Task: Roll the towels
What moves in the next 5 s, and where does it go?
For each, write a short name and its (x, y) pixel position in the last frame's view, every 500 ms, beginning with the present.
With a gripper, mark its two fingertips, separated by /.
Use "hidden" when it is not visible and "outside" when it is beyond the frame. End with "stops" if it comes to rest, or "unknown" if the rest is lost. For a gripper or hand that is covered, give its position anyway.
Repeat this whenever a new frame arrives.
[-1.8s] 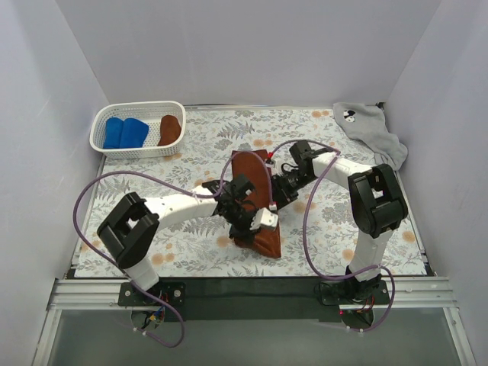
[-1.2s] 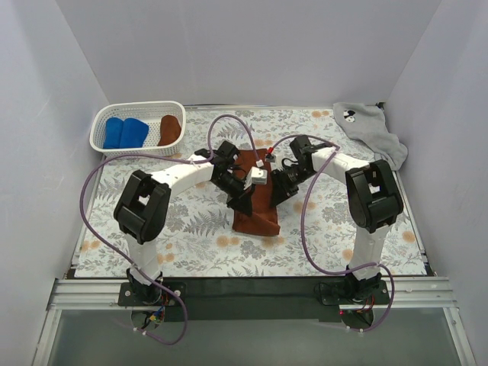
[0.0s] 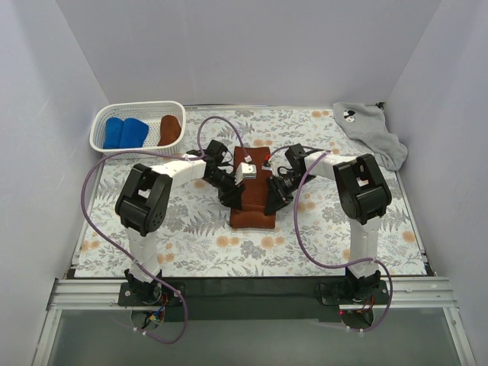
brown towel: (252, 188) (252, 189) (251, 191) (251, 192) (254, 196) (253, 195) (253, 195) (251, 199) (249, 202) stops
robot's left gripper: (241, 201)/(241, 208) (244, 191)/(243, 210) (253, 214)/(249, 228) (255, 227)/(253, 232) (254, 228)/(254, 231) (254, 227)/(254, 227) (253, 226)/(254, 226) (243, 211)/(243, 214) (210, 182)/(213, 190) (242, 217)/(239, 236) (248, 229)/(246, 236)
robot's right gripper: (265, 214)/(267, 214) (264, 214)/(266, 214) (263, 214)/(266, 214) (270, 204)/(275, 203) (303, 176)/(312, 165) (270, 225)/(272, 211) (259, 228)/(259, 222) (256, 229)/(256, 228) (257, 233)/(257, 233) stops

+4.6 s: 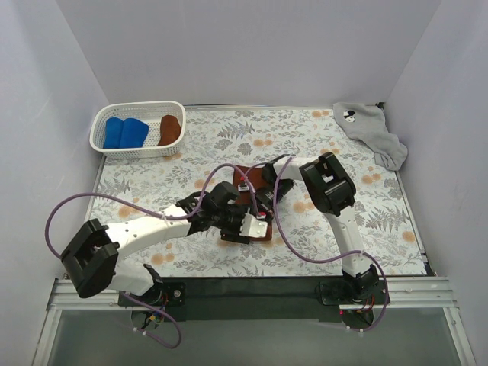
brown towel: (251, 204) (251, 203) (252, 203) (253, 203) (252, 207) (251, 209) (249, 212) (248, 218) stops
robot's left gripper: (247, 218)/(244, 235) (248, 231)/(247, 235) (252, 233)/(251, 236) (251, 229)/(251, 230) (251, 233)/(250, 233) (250, 233)/(249, 234) (247, 231)/(246, 232) (213, 193)/(214, 200) (211, 202)/(211, 220) (239, 230)/(231, 250) (242, 236)/(240, 242)
robot's right gripper: (253, 235)/(254, 235) (254, 233)/(255, 233) (286, 191)/(290, 189) (287, 205)/(291, 193) (260, 229)/(261, 214) (257, 242)/(256, 228) (255, 236)/(254, 234) (254, 246)/(254, 244) (251, 246)/(251, 245) (251, 243)/(252, 243) (254, 237)/(255, 238)

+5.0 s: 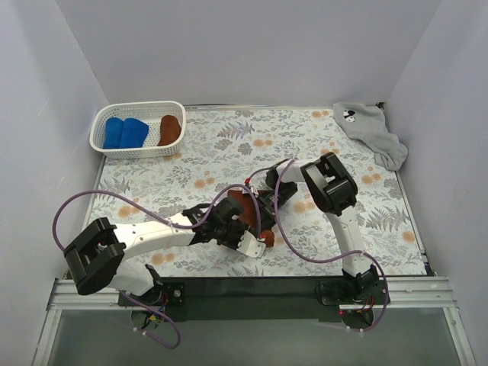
brown towel: (249, 220) (250, 221) (249, 219) (249, 219) (248, 220) (247, 222) (245, 228) stops
robot's left gripper: (242, 236)/(240, 242) (242, 236)/(240, 241) (240, 232)/(239, 234) (239, 231)/(239, 233) (237, 224)/(236, 229) (212, 179)/(217, 197) (234, 218)/(229, 242) (243, 231)/(235, 252) (242, 238)/(240, 245) (244, 238)/(242, 244) (243, 233)/(242, 235)
robot's right gripper: (254, 235)/(256, 236) (277, 189)/(282, 184) (273, 212)/(277, 201) (258, 240)/(258, 222) (258, 238)/(257, 234) (255, 238)/(255, 235) (254, 245)/(254, 244) (255, 245)/(255, 245) (258, 242)/(258, 241) (281, 177)/(285, 172) (281, 202)/(284, 193)

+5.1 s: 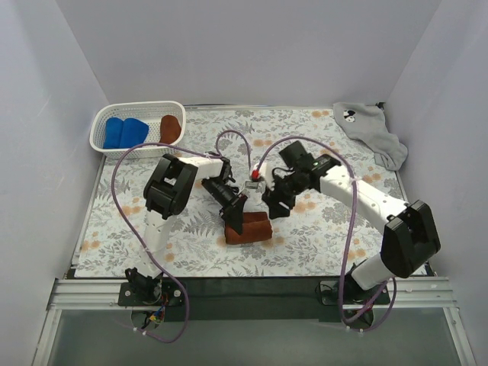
robot's left gripper: (242, 233)/(242, 234) (241, 231)/(241, 231) (240, 230)/(240, 231) (238, 229)/(237, 232) (214, 182)/(217, 195) (194, 136)/(209, 160) (228, 204)/(224, 233) (240, 217)/(232, 241) (246, 223)/(239, 239) (248, 222)/(244, 232) (247, 226)/(244, 235)
robot's right gripper: (270, 216)/(272, 205) (256, 240)/(254, 223) (255, 234)/(253, 223) (253, 232)/(252, 228) (253, 229)/(252, 225) (251, 224)/(251, 221) (251, 225)/(251, 224) (250, 230)/(250, 230) (250, 229)/(250, 229) (251, 229)/(251, 229) (264, 219)/(267, 221)

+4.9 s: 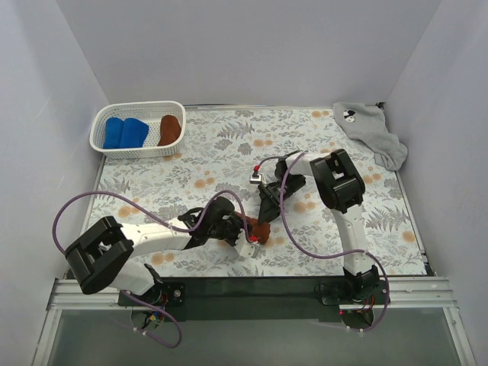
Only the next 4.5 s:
brown towel: (249, 228) (239, 213) (198, 150) (153, 117) (144, 124) (150, 129) stops
robot's left gripper: (248, 224)/(244, 233) (245, 219)/(244, 228) (218, 144)/(222, 150) (136, 112)/(143, 114) (136, 120)/(144, 121) (143, 131)/(152, 132) (146, 135)/(154, 136) (142, 133)/(155, 134) (127, 105)/(152, 112) (154, 109)/(182, 121)
robot's right gripper: (258, 224)/(260, 227) (288, 203)/(293, 202) (296, 206)/(301, 204) (295, 206)/(300, 204) (295, 207)/(299, 206) (294, 206)/(298, 206) (293, 208)/(297, 209) (293, 208)/(298, 209) (295, 196)/(300, 194) (309, 168)/(324, 161)

